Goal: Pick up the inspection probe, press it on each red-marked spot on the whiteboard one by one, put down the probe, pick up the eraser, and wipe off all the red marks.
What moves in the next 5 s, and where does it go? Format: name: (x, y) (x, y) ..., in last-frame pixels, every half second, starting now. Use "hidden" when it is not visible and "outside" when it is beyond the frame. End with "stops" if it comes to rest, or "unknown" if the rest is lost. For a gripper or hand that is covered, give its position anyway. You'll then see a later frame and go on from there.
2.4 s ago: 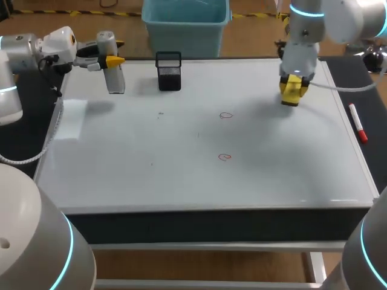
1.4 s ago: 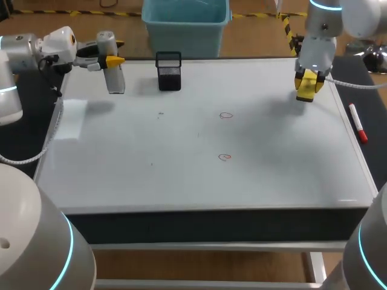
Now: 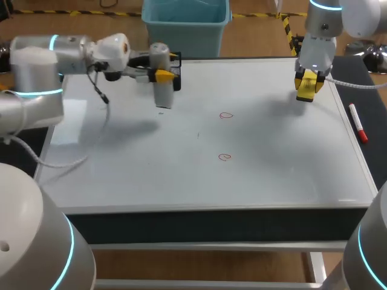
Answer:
grey inspection probe: (161, 76) (186, 80) (211, 84) (223, 86) (226, 88) (227, 89) (227, 89) (227, 90) (225, 88) (219, 80) (194, 68)
robot's left gripper: (171, 64) (205, 71) (228, 74) (234, 76) (238, 77) (238, 79) (238, 81) (238, 81) (238, 81) (233, 72) (206, 56)

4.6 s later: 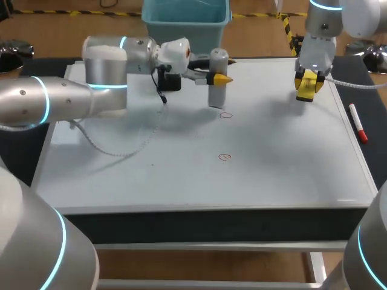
grey inspection probe: (218, 79) (189, 65) (155, 66) (127, 68) (113, 69) stops
yellow whiteboard eraser: (307, 86) (307, 86) (307, 86) (307, 86) (307, 86) (297, 87) (267, 93) (239, 102) (223, 108) (226, 110) (232, 111)
robot's left gripper: (229, 69) (199, 55) (164, 56) (136, 56) (121, 58) stops
robot's right gripper: (308, 88) (308, 88) (308, 88) (308, 88) (308, 88) (305, 87) (264, 94) (236, 103) (223, 108) (223, 112) (226, 113)

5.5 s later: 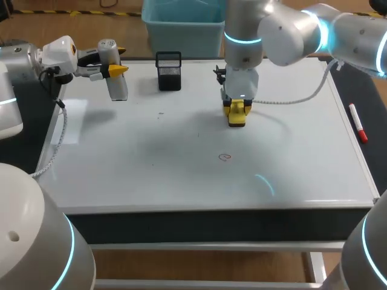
grey inspection probe: (113, 70) (113, 70) (113, 70) (113, 70) (113, 70) (113, 70) (120, 75) (144, 87) (176, 103) (205, 117) (222, 124)
yellow whiteboard eraser: (237, 112) (252, 105) (274, 94) (294, 87) (300, 87) stops
robot's left gripper: (121, 58) (121, 58) (121, 58) (121, 58) (121, 58) (121, 58) (125, 62) (147, 82) (184, 98) (219, 108) (234, 115)
robot's right gripper: (237, 113) (248, 111) (276, 93) (295, 88) (301, 88) stops

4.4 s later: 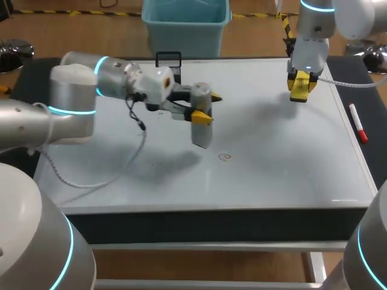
grey inspection probe: (201, 115) (218, 123) (224, 128) (224, 129) (224, 130) (218, 122) (194, 99) (166, 82) (145, 77) (132, 75) (129, 76)
robot's left gripper: (213, 106) (233, 114) (236, 120) (236, 122) (236, 123) (234, 119) (205, 88) (173, 71) (152, 64) (141, 63) (138, 65)

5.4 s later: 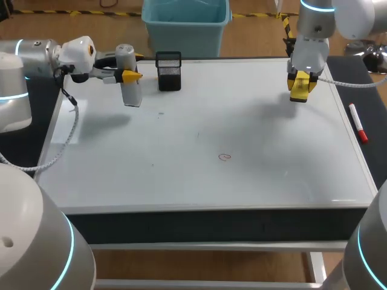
yellow whiteboard eraser: (301, 86) (301, 86) (297, 90) (290, 96) (273, 112) (246, 135) (227, 151) (226, 153) (224, 156) (225, 157) (229, 156)
robot's right gripper: (301, 88) (301, 88) (301, 88) (294, 93) (280, 112) (242, 138) (224, 152) (222, 154) (224, 157) (225, 157) (229, 157)

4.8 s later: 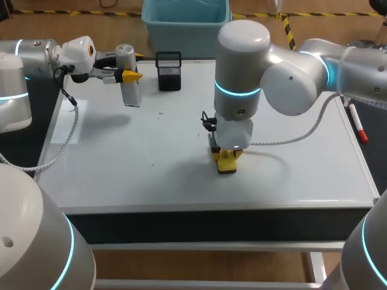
yellow whiteboard eraser: (226, 157) (235, 154) (242, 150) (237, 143) (221, 150) (218, 152) (220, 153) (232, 148) (245, 142) (256, 137) (261, 135)
robot's right gripper: (226, 157) (236, 154) (245, 153) (239, 144) (221, 151) (218, 154) (220, 155) (234, 149) (249, 148) (258, 136) (261, 136)

